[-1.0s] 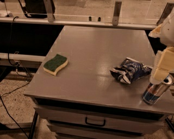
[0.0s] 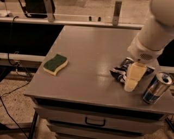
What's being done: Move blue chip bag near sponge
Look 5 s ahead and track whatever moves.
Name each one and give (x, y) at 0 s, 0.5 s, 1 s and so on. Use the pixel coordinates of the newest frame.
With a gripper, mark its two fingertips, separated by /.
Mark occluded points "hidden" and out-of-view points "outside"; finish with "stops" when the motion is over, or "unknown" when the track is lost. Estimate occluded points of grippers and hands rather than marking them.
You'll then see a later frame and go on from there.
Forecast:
blue chip bag: (132, 71) (134, 70) (135, 69) (135, 72) (135, 71) (135, 67) (132, 56) (124, 53) (112, 54) (97, 56) (86, 57)
robot gripper: (128, 90)/(128, 49) (117, 91)/(119, 58) (116, 86)/(118, 65) (116, 79)/(117, 72) (116, 76)/(117, 70) (115, 69)/(116, 64) (114, 57)/(114, 53) (107, 53)/(107, 49) (96, 52)/(97, 49) (81, 54)/(82, 51) (71, 56)/(71, 52)

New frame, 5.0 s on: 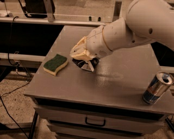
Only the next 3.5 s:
blue chip bag: (86, 57) (80, 58) (76, 59) (76, 63) (76, 68) stops
robot gripper: (71, 56)/(71, 52) (64, 57)/(64, 54) (60, 58)/(61, 55) (59, 62)/(60, 51) (58, 66)/(60, 47) (65, 63)/(70, 34) (72, 61)/(80, 21) (76, 59)/(86, 12)

